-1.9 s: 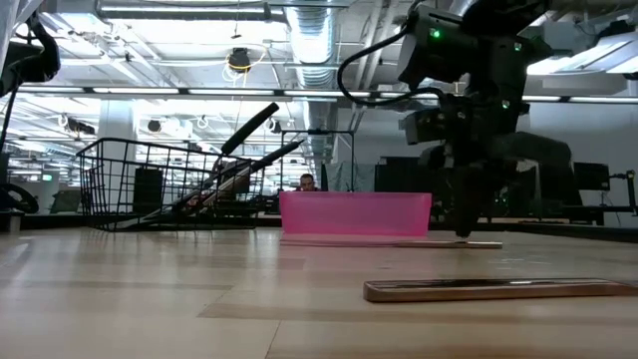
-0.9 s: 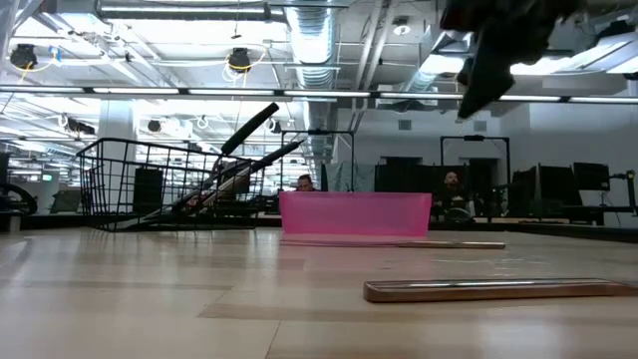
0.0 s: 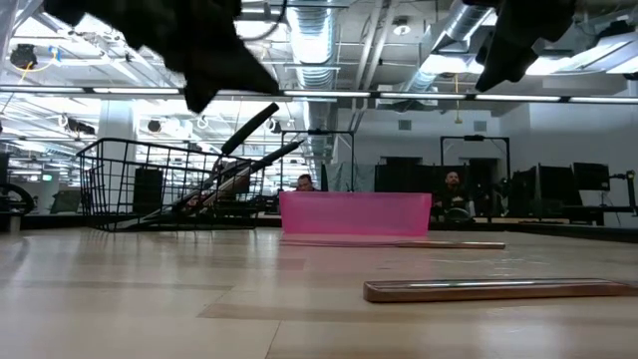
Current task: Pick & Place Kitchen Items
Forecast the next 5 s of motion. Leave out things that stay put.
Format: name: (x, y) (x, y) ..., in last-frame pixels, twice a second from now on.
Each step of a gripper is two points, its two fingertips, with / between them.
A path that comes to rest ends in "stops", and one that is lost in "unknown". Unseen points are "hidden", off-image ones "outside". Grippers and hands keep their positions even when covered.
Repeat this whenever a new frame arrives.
robot's left gripper: (275, 85)/(275, 85) (283, 162)/(283, 162) (292, 194)/(292, 194) (288, 215)/(288, 215) (284, 235)/(284, 235) (281, 247)/(281, 247) (277, 248)/(277, 248) (276, 249)/(276, 249) (276, 249)/(276, 249) (280, 162)/(280, 162) (276, 56)/(276, 56)
robot's right gripper: (485, 77)/(478, 88) (483, 76)/(476, 87) (480, 74)/(474, 85) (483, 101)/(476, 110) (480, 107)/(473, 116) (479, 111)/(473, 120) (483, 220)/(463, 211) (510, 265)/(486, 256) (497, 262)/(494, 260) (483, 236)/(483, 235) (481, 234)/(481, 234)

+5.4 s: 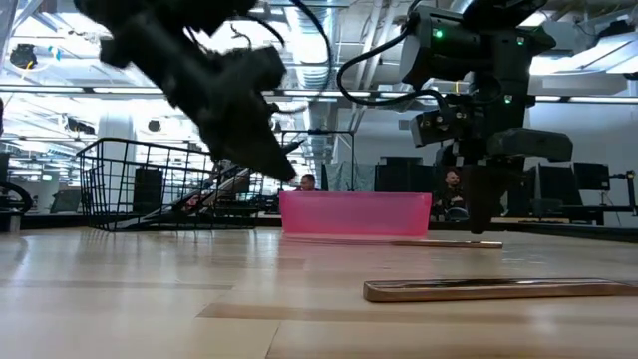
robot's left gripper: (293, 176)/(293, 176) (307, 204)/(308, 204) (296, 236)/(296, 236) (291, 249)/(291, 249) (289, 251)/(289, 251) (289, 251)/(289, 251) (296, 201)/(296, 201) (292, 118)/(292, 118) (281, 52)/(281, 52) (270, 29)/(270, 29) (270, 29)/(270, 29)
robot's right gripper: (474, 233)/(474, 233) (479, 233)/(477, 233) (478, 233)/(477, 233) (497, 221)/(483, 219) (504, 260)/(485, 253) (496, 260)/(496, 260) (499, 260)/(499, 260) (491, 245)/(491, 245) (493, 244)/(493, 244) (485, 242)/(485, 242) (446, 232)/(446, 232)

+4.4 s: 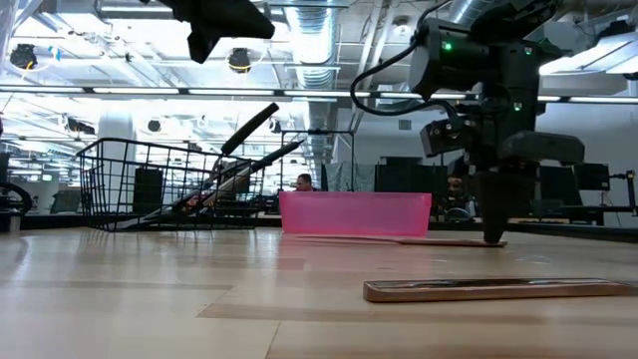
copper table knife: (403, 240) (394, 241) (385, 242) stops
robot's right gripper: (490, 243)/(490, 243) (450, 234)/(450, 234) (417, 185)/(417, 185) (451, 187)/(449, 191) (460, 243)/(457, 238) (458, 263)/(461, 258) (457, 259)/(457, 258) (450, 249)/(450, 248) (440, 218)/(441, 218) (460, 228)/(467, 223) (458, 260)/(470, 255)

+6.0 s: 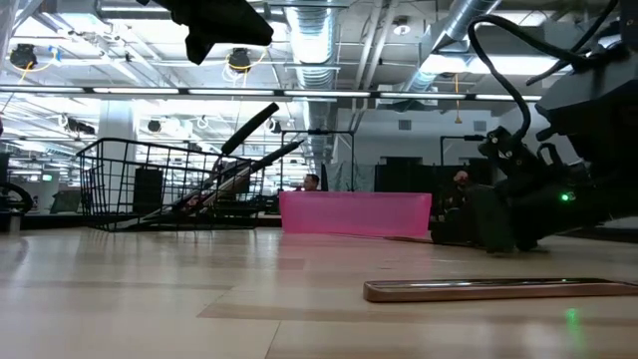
copper table knife: (388, 238) (396, 240) (404, 242) (402, 242) (399, 241) (385, 241) (372, 244) (379, 244) stops
robot's left gripper: (269, 37)/(270, 33) (269, 37)/(270, 33) (269, 37)/(270, 33) (269, 37)/(270, 33) (269, 37)/(270, 33) (269, 36)/(270, 32) (269, 36)/(270, 32) (275, 47)/(276, 43) (281, 58)/(281, 58) stops
robot's right gripper: (448, 258)/(450, 257) (446, 246)/(446, 246) (457, 223)/(460, 219) (464, 266)/(474, 261) (456, 255)/(456, 255) (451, 261)/(451, 261) (415, 253)/(415, 253) (434, 202)/(434, 202) (467, 220)/(467, 220) (483, 263)/(483, 263) (477, 233)/(477, 233)

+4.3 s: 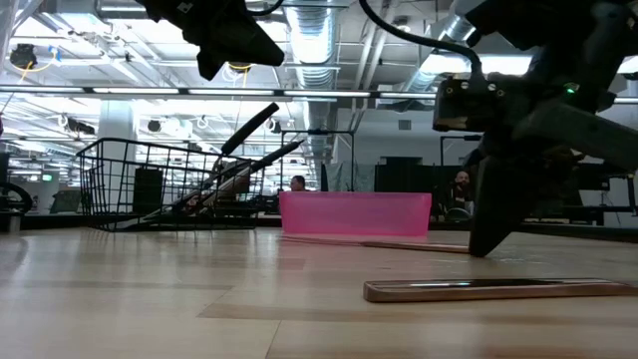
copper table knife: (379, 244) (379, 244) (381, 245) (382, 245) (383, 245) (385, 245) (379, 244) (376, 244) (374, 243) (368, 243) (364, 243)
robot's right gripper: (479, 271)/(479, 271) (488, 223)/(488, 223) (476, 261)/(476, 261) (457, 219)/(457, 219) (477, 267)/(477, 267) (468, 223)/(468, 223) (485, 273)/(485, 273) (455, 232)/(455, 232) (461, 271)/(461, 271) (471, 263)/(471, 263) (483, 227)/(483, 227)

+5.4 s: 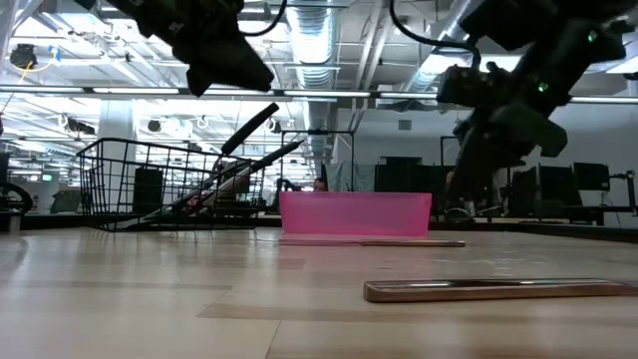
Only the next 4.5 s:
copper table knife: (361, 242) (356, 242) (348, 240) stops
robot's left gripper: (268, 84)/(270, 77) (258, 104)/(260, 96) (251, 116)/(254, 109) (223, 177)/(230, 168) (242, 212)/(246, 212) (265, 202)/(266, 205) (272, 233)/(265, 248) (268, 251)/(261, 258) (268, 258)/(266, 261) (268, 254)/(268, 254)
robot's right gripper: (447, 200)/(446, 198) (450, 241)/(447, 239) (442, 258)/(440, 256) (442, 259)/(440, 256) (444, 260)/(441, 257) (444, 260)/(441, 258) (444, 261)/(441, 258) (444, 261)/(442, 258) (444, 260)/(441, 258) (445, 243)/(442, 242)

